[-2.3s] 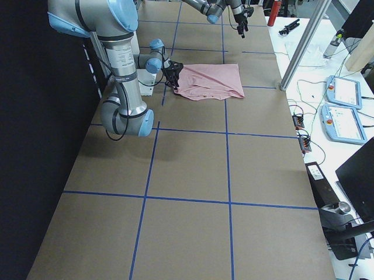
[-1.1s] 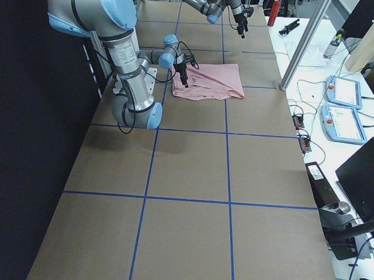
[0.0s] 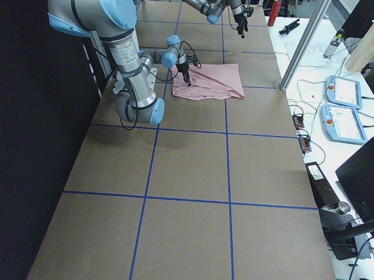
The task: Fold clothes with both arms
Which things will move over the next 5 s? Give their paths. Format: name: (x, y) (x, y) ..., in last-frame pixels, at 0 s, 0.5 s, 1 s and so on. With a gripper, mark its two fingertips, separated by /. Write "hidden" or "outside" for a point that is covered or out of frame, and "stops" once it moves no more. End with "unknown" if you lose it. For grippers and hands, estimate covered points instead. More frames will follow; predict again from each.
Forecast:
robot's left gripper: (247, 33)/(243, 40) (247, 33)/(243, 40) (247, 33)/(243, 40) (247, 33)/(243, 40) (246, 33)/(243, 40) (246, 33)/(242, 39) (246, 33)/(242, 39) (246, 33)/(242, 39) (239, 35)/(236, 40) (217, 43)/(215, 47) (194, 56)/(195, 60)
robot's right gripper: (190, 85)/(190, 86) (191, 86)/(191, 86) (192, 85)/(192, 87) (192, 86)/(192, 88) (195, 86)/(195, 86) (196, 91)/(196, 91) (195, 96)/(195, 96) (195, 95)/(195, 96) (191, 84)/(191, 92) (189, 78)/(188, 89) (189, 78)/(187, 89)

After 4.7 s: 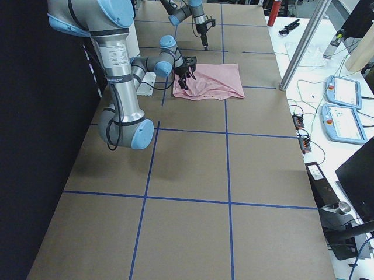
robot's left gripper: (207, 48)/(206, 52) (188, 60)/(189, 64) (177, 64)/(178, 67) (175, 65)/(175, 69) (174, 66)/(174, 69) stops
robot's right gripper: (189, 78)/(187, 89) (190, 78)/(187, 90) (190, 78)/(187, 90) (190, 78)/(187, 90) (190, 78)/(187, 90) (190, 78)/(187, 89) (190, 78)/(187, 89) (189, 80)/(186, 91) (188, 83)/(185, 90) (186, 85)/(181, 91) (183, 86)/(178, 92)

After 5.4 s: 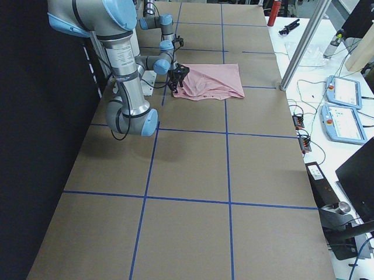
pink shirt: (208, 82) (208, 82) (208, 82) (206, 81) (204, 80) (201, 78) (199, 79) stops
robot's left gripper: (173, 68)/(173, 68) (173, 68)/(173, 68) (173, 68)/(173, 68) (173, 68)/(173, 68) (171, 65)/(171, 65) (164, 45)/(164, 46) (166, 44)/(166, 44) (179, 49)/(179, 49) (201, 52)/(201, 52) (222, 43)/(220, 48) (223, 35)/(220, 41)
robot's right gripper: (181, 88)/(177, 94) (181, 90)/(176, 96) (181, 90)/(176, 95) (179, 91)/(179, 92) (179, 88)/(179, 88) (174, 74)/(174, 74) (173, 72)/(173, 72) (189, 77)/(189, 77) (211, 77)/(210, 79) (232, 77)/(229, 84) (233, 77)/(232, 86)

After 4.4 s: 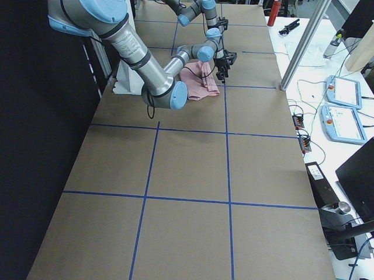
robot's left gripper: (221, 45)/(219, 50) (224, 37)/(221, 43) (225, 17)/(219, 23) outside outside stops
robot's right gripper: (230, 77)/(227, 84) (234, 76)/(232, 85) (230, 89)/(232, 99) (221, 137)/(227, 151) (196, 173)/(199, 192) (180, 187)/(181, 208) (179, 190)/(180, 212) stops

